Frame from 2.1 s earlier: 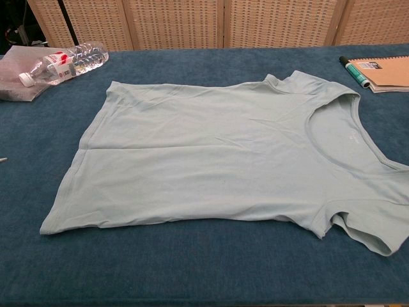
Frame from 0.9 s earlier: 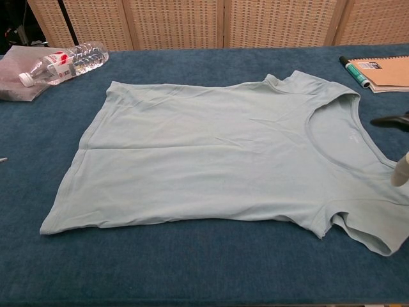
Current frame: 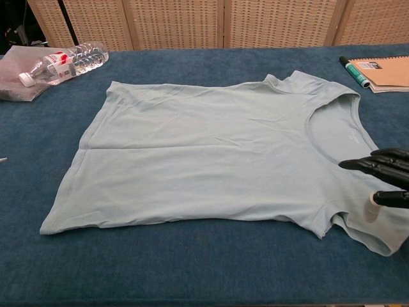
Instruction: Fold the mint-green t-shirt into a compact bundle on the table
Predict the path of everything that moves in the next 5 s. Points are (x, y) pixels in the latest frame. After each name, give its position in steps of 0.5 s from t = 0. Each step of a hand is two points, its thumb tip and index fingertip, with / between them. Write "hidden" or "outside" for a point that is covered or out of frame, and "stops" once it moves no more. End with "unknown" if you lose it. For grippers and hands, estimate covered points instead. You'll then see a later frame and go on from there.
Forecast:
left robot hand: outside outside outside outside outside outside (4, 220)/(25, 174) (27, 244)/(51, 203) (46, 240)/(64, 206) (56, 236)/(71, 210) (57, 229)/(68, 216)
right robot hand: (408, 258)/(369, 221) (398, 254)/(357, 216) (384, 235)/(360, 218) (380, 228)/(369, 224) (379, 226)/(372, 224) (381, 218)/(375, 217) (382, 213)/(377, 213) (384, 211)/(378, 210) (385, 207)/(380, 207) stops

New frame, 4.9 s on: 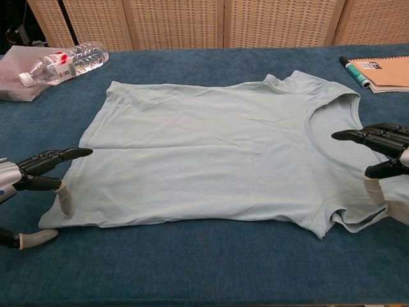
mint-green t-shirt: (227, 156) (227, 156) (227, 156) (226, 157) (220, 169) (212, 194) (208, 214) (210, 206) (211, 175) (210, 161) (210, 153)
left robot hand: (58, 232)/(69, 215) (56, 221)/(63, 219) (56, 219)/(62, 217) (46, 220)/(54, 218) (20, 239)/(25, 236) (0, 276)/(0, 273) (0, 306)/(0, 306) (0, 237)/(0, 232) (27, 143)/(34, 139) (51, 117)/(57, 113) (67, 111)/(72, 108)
right robot hand: (385, 205)/(380, 204) (386, 204)/(380, 203) (385, 204)/(380, 204) (387, 216)/(381, 215) (397, 257)/(393, 251) (408, 296)/(407, 291) (408, 306)/(408, 306) (408, 248)/(408, 240) (384, 127)/(378, 124) (341, 104)/(336, 100) (321, 87)/(318, 82)

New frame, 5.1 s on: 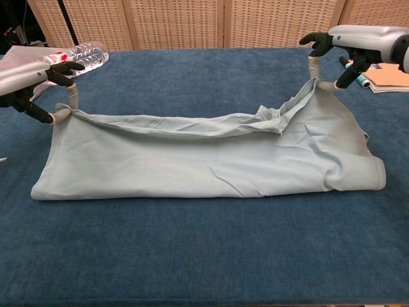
mint-green t-shirt: (210, 152) (211, 146) (214, 145) stops
left robot hand: (70, 111)/(74, 108) (73, 107)/(77, 104) (78, 109)/(96, 84) (70, 91)/(89, 62) (61, 76)/(82, 44) (56, 86)/(76, 56) (61, 102)/(79, 81) (77, 110)/(90, 97) (85, 117)/(93, 107) (86, 122)/(92, 113) (86, 122)/(91, 114)
right robot hand: (318, 84)/(315, 79) (320, 78)/(317, 72) (323, 84)/(320, 78) (331, 92)/(321, 74) (344, 95)/(324, 48) (349, 81)/(331, 20) outside outside outside outside outside

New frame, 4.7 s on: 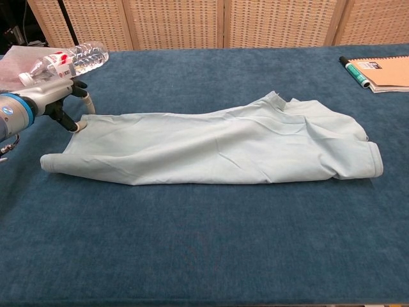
mint-green t-shirt: (216, 145) (216, 145) (216, 145) (203, 141) (145, 132) (81, 127) (48, 127) (40, 126) (56, 122) (75, 119) (88, 118)
left robot hand: (86, 123)/(93, 114) (86, 122)/(90, 114) (85, 121)/(88, 114) (71, 112)/(73, 105) (16, 98)/(19, 90) outside outside outside (18, 41)/(27, 35) (55, 44)/(62, 39) (101, 52)/(106, 46)

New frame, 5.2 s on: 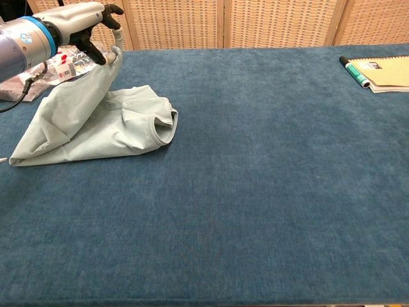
left robot hand: (115, 56)/(120, 49) (137, 70)/(141, 64) (150, 82)/(153, 76) (146, 87)/(158, 42) (112, 79)/(126, 31) (71, 92)/(86, 63) (65, 102)/(78, 83) (63, 105)/(76, 89) (67, 109)/(79, 96) (71, 108)/(81, 98) (73, 107)/(80, 99)

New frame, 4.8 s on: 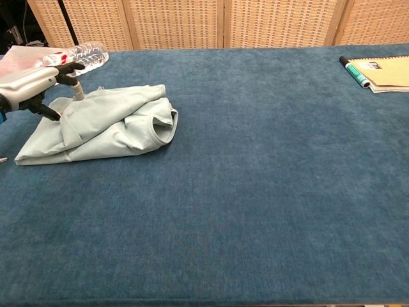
left robot hand: (73, 109)/(81, 100) (74, 104)/(79, 98) (70, 80)/(77, 78) (93, 86)/(103, 88) (113, 96)/(121, 99) (128, 115)/(138, 120) (138, 125)/(154, 123) (144, 113)/(187, 67) (129, 110)/(160, 59) (123, 109)/(146, 54) (146, 111)/(172, 57)

